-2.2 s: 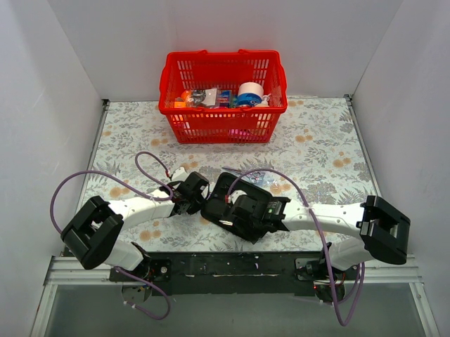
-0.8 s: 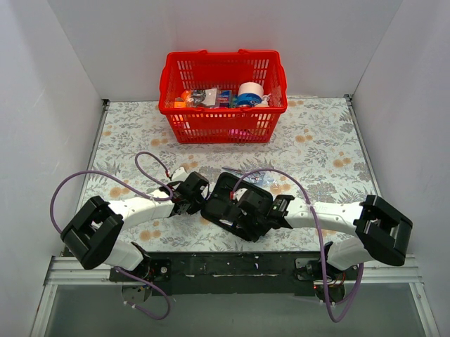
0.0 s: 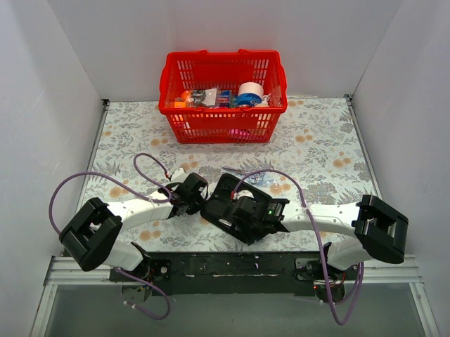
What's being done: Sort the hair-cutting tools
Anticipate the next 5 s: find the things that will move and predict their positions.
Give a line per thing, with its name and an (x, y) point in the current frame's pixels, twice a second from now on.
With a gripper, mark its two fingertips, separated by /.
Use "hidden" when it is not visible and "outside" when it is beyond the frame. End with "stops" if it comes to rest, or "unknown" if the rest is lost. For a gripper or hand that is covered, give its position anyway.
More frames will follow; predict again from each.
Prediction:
robot's right gripper: (247, 240)/(258, 232) (243, 244)/(255, 237) (242, 245)/(255, 240) (242, 244)/(255, 240) (241, 242)/(254, 236) (242, 240)/(254, 233) (245, 236)/(256, 229) (232, 228)/(248, 220) (243, 232)/(259, 225) (246, 237)/(265, 227) (246, 241)/(262, 230)

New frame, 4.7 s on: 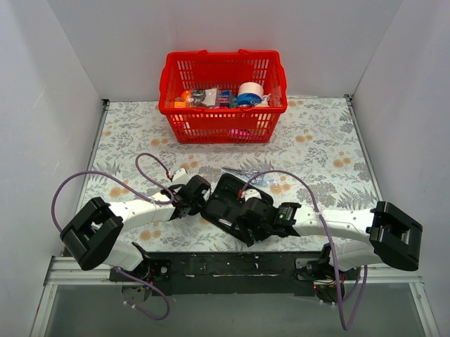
black zip tool case: (237, 208) (237, 208) (237, 208) (237, 208) (237, 208) (237, 208) (237, 208) (231, 216) (229, 223) (236, 212) (237, 201)
silver scissors with bluish handle wrap: (238, 230) (238, 230) (238, 230) (238, 230) (239, 230) (239, 230) (234, 229) (217, 230) (209, 232) (229, 229) (245, 220)
robot's left gripper: (202, 207)/(204, 206) (202, 207)/(204, 206) (203, 207)/(204, 206) (203, 207)/(204, 206) (203, 207)/(205, 206) (203, 207)/(205, 206) (203, 207)/(205, 206) (200, 202)/(202, 201) (204, 202)/(206, 201) (206, 207)/(207, 206) (211, 219)/(212, 218)
robot's right gripper: (245, 240)/(263, 229) (247, 240)/(262, 231) (245, 238)/(259, 228) (247, 232)/(247, 232) (246, 232)/(246, 232) (245, 233)/(245, 233) (242, 233)/(242, 233) (211, 234)/(211, 234) (207, 234)/(207, 234) (219, 235)/(225, 228) (233, 216)/(246, 208)

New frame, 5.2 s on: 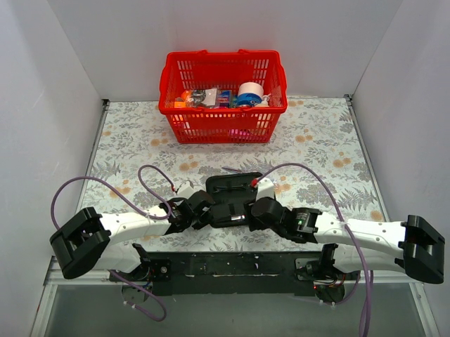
black zip tool case: (235, 200) (233, 199) (233, 199) (230, 197) (229, 197) (235, 175) (227, 181) (219, 204) (221, 209) stops
silver scissors with bluish handle wrap: (247, 216) (246, 214) (245, 213) (243, 209) (244, 210) (243, 195) (237, 198) (235, 214) (241, 212) stops
robot's left gripper: (211, 220)/(213, 219) (212, 223)/(213, 222) (212, 223)/(213, 222) (211, 223)/(213, 223) (211, 223)/(213, 222) (215, 186)/(217, 185) (202, 184)/(204, 183) (199, 229)/(200, 228) (219, 236)/(225, 235) (208, 226)/(233, 219) (174, 199)/(196, 185)
robot's right gripper: (247, 217)/(261, 211) (264, 213)/(273, 211) (261, 207)/(261, 207) (255, 202)/(255, 202) (245, 198)/(257, 194) (248, 210)/(259, 206) (250, 216)/(262, 211) (250, 216)/(262, 212) (252, 216)/(264, 211) (255, 220)/(265, 216) (257, 217)/(258, 217)

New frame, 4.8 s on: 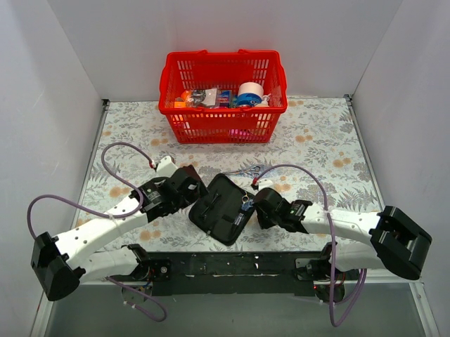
silver scissors with bluish handle wrap: (243, 211) (243, 211) (243, 211) (242, 211) (236, 206) (229, 198) (227, 194) (227, 195) (226, 195) (221, 193) (216, 191)
robot's left gripper: (182, 201)/(204, 188) (173, 204)/(194, 189) (180, 206)/(200, 191) (182, 207)/(201, 191) (187, 215)/(203, 199) (194, 228)/(211, 215) (190, 236)/(209, 226) (194, 206)/(216, 194) (203, 206)/(223, 196) (199, 216)/(219, 205) (196, 214)/(215, 202)
robot's right gripper: (260, 219)/(260, 219) (253, 216)/(265, 212) (253, 219)/(272, 216) (242, 211)/(259, 212) (227, 197)/(245, 198) (206, 183)/(224, 181) (206, 171)/(224, 164) (237, 201)/(256, 193) (251, 224)/(269, 222) (243, 221)/(259, 222) (232, 211)/(249, 212)

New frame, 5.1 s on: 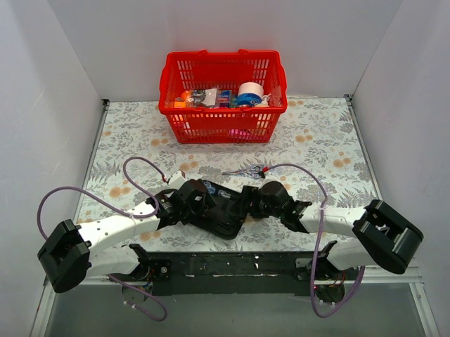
black zip tool case: (214, 209) (208, 207) stops
silver scissors in clear sleeve: (247, 172) (247, 172) (247, 172) (247, 172) (247, 172) (249, 173) (251, 179) (258, 188) (264, 193) (246, 202) (233, 199)
silver scissors with bluish handle wrap: (216, 191) (201, 189) (195, 189) stops
robot's left gripper: (195, 213)/(214, 201) (193, 216)/(212, 203) (192, 220)/(211, 207) (195, 221)/(212, 208) (195, 221)/(212, 208) (196, 221)/(213, 209) (196, 222)/(213, 211) (195, 225)/(212, 213) (195, 226)/(212, 215) (194, 229)/(211, 218) (193, 231)/(211, 221)
robot's right gripper: (231, 208)/(247, 209) (215, 190)/(232, 190) (234, 182)/(254, 177) (238, 176)/(253, 161) (240, 173)/(250, 157) (244, 180)/(255, 166) (251, 181)/(255, 177) (254, 191)/(254, 191) (265, 194)/(265, 194) (253, 200)/(253, 200) (248, 193)/(248, 193)

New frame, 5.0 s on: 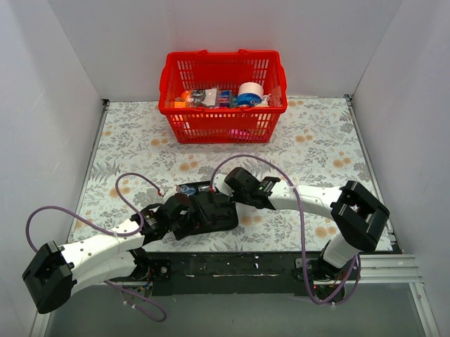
black zip tool case: (205, 208) (203, 208) (201, 209) (199, 209) (197, 209) (196, 208) (197, 208) (197, 208) (197, 208) (199, 206) (213, 196)
silver scissors in clear sleeve: (233, 199) hidden hidden hidden hidden hidden hidden (214, 189) (214, 189) (215, 188) (224, 184)
silver scissors with bluish handle wrap: (194, 190) (190, 191) (186, 193) (183, 195) (181, 196) (179, 197) (179, 198) (179, 198) (179, 198) (182, 196) (200, 184)
robot's left gripper: (193, 231)/(211, 221) (193, 232)/(211, 221) (192, 234)/(210, 223) (189, 234)/(207, 223) (189, 235)/(207, 224) (189, 235)/(207, 225) (196, 224)/(215, 214) (173, 211)/(193, 197) (160, 219)/(171, 208) (162, 215)/(169, 205) (182, 188)/(188, 182)
robot's right gripper: (248, 193)/(248, 193) (242, 199)/(242, 199) (231, 195)/(231, 195) (222, 189)/(222, 189) (217, 192)/(217, 192) (218, 196)/(217, 189) (227, 188)/(231, 172) (236, 172)/(247, 160) (232, 169)/(233, 168) (231, 178)/(233, 176) (236, 184)/(239, 182)

